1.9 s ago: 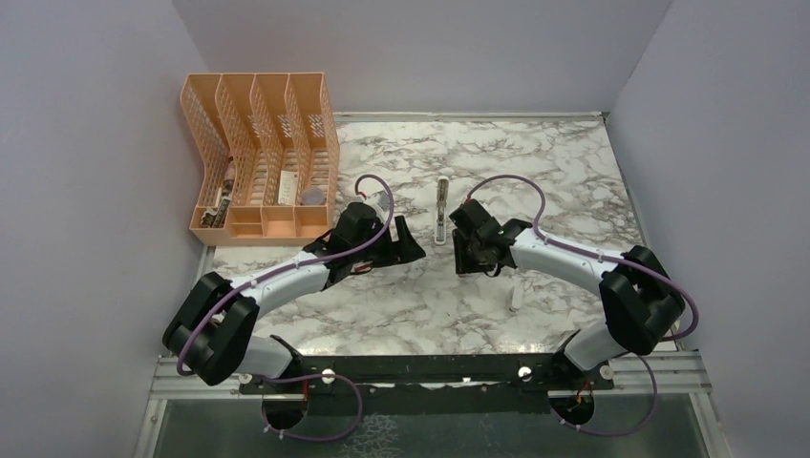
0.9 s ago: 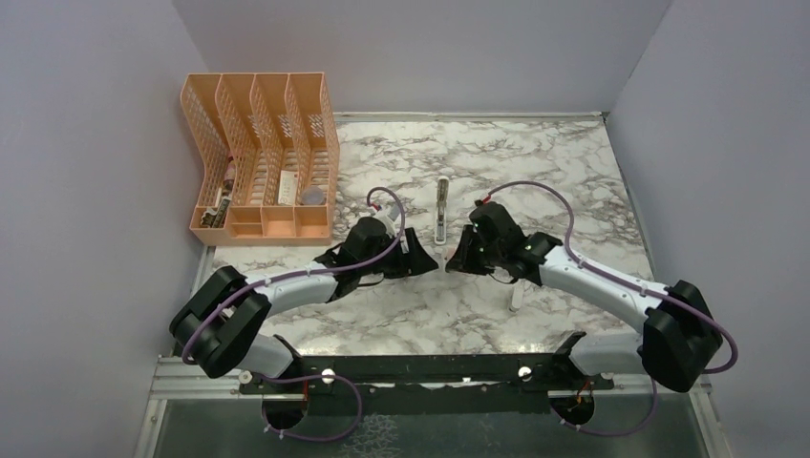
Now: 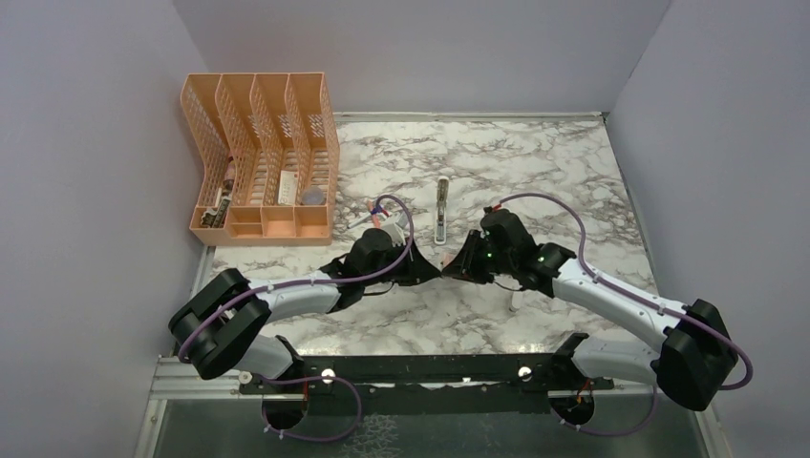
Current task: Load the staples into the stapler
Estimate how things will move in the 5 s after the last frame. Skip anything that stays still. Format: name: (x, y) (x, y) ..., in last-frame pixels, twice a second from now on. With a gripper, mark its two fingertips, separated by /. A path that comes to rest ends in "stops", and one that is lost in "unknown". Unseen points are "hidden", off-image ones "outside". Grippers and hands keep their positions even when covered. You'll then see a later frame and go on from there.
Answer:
small orange stapler: (447, 267) (451, 263) (451, 263) (449, 267) (449, 268) (458, 244) (463, 238) stops
robot's left gripper: (438, 271)/(439, 271) (437, 271)/(437, 271) (435, 277)/(435, 277) (437, 280)/(437, 280) (437, 280)/(438, 280) (425, 275)/(442, 280) (411, 266)/(432, 271) (407, 265)/(429, 271) stops
robot's right gripper: (446, 272)/(450, 273) (460, 258)/(464, 259) (457, 248)/(464, 250) (446, 262)/(466, 266) (443, 266)/(450, 268) (455, 241)/(463, 242) (459, 232)/(467, 232) (459, 234)/(468, 233) (457, 236)/(470, 235) (474, 232)/(491, 232) (508, 276)/(529, 285)

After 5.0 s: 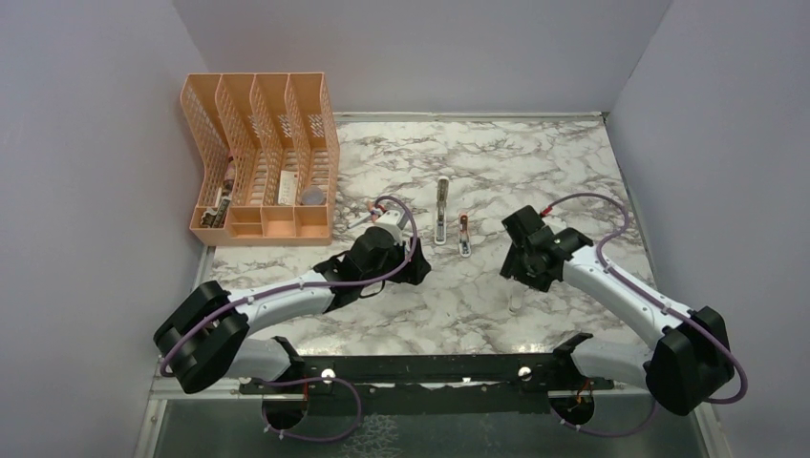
small white stapler: (515, 297) (515, 300) (492, 290) (459, 287) (453, 286) (453, 284) (452, 281) (450, 279) (449, 278) (452, 276) (464, 267)
robot's left gripper: (405, 260)/(430, 266) (407, 264)/(430, 269) (413, 266)/(438, 270) (424, 282)/(446, 287) (436, 284)/(447, 288) (442, 283)/(446, 285) (436, 282)/(437, 283) (432, 283)/(432, 283) (429, 288)/(429, 288) (443, 282)/(443, 282) (437, 279)/(445, 282)
robot's right gripper: (508, 275)/(529, 284) (511, 303)/(522, 308) (487, 290)/(493, 293) (454, 286)/(459, 289) (450, 285)/(454, 289) (449, 282)/(453, 286) (452, 283)/(457, 287) (458, 275)/(465, 280) (453, 273)/(468, 283) (449, 264)/(463, 274) (458, 260)/(465, 264)

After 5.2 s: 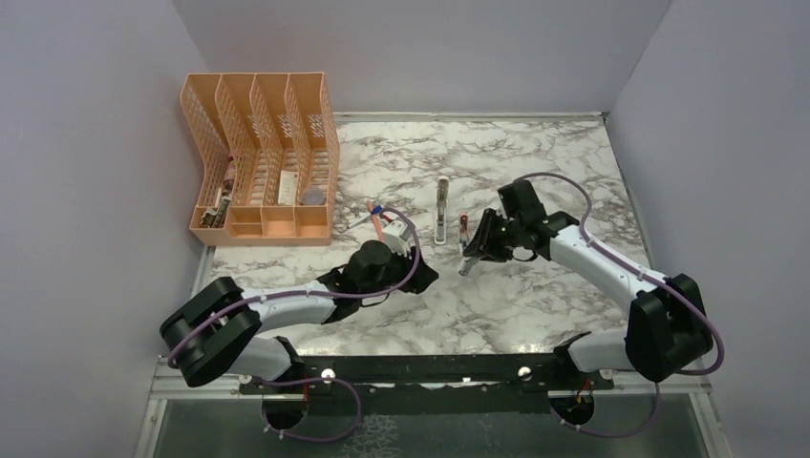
small white stapler: (471, 261) (492, 261) stops
tray of staples: hidden hidden hidden hidden hidden hidden (395, 251) (395, 251) (399, 259) (406, 269) (406, 269)
robot's left gripper: (425, 269)/(438, 274) (403, 261)/(419, 268) (400, 259)/(416, 266) (400, 259)/(416, 266) (395, 252)/(414, 259) (355, 204)/(391, 209) (310, 199)/(356, 200) stops
robot's right gripper: (467, 253)/(475, 256) (486, 256)/(497, 257) (487, 259)/(498, 260) (486, 259)/(502, 260) (494, 232)/(512, 234) (453, 212)/(469, 211) (393, 223)/(408, 219) (388, 238)/(403, 232) (394, 254)/(409, 247) (403, 256)/(412, 252) (398, 266)/(404, 262)

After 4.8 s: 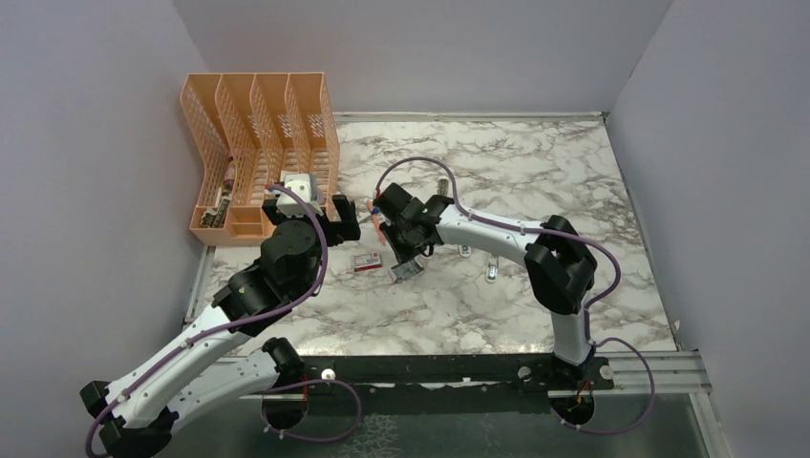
robot's right gripper: (399, 261)/(405, 258) (399, 268)/(404, 264) (399, 270)/(405, 266) (400, 269)/(403, 266) (423, 276)/(426, 275) (439, 298)/(447, 296) (439, 297)/(447, 296) (440, 296)/(446, 294) (443, 291)/(447, 290) (457, 235)/(461, 235) (444, 223)/(448, 223)

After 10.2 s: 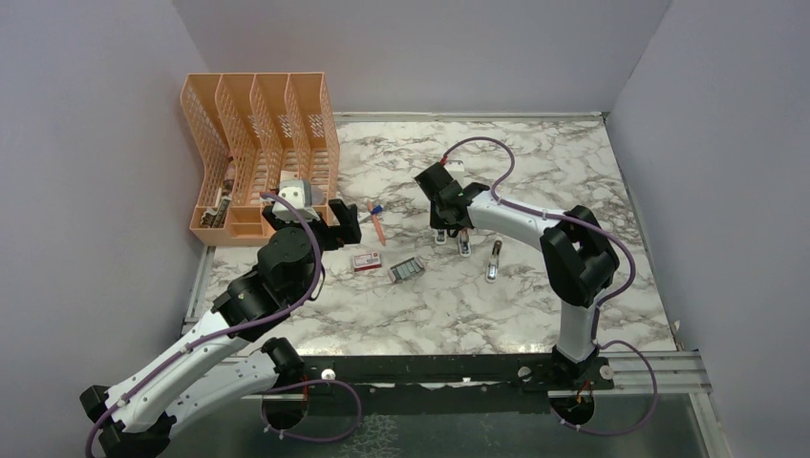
robot's left gripper: (311, 208)/(354, 205) (312, 208)/(354, 205) (312, 208)/(354, 205) (311, 209)/(354, 206) (319, 222)/(359, 220) (324, 226)/(364, 224) stops

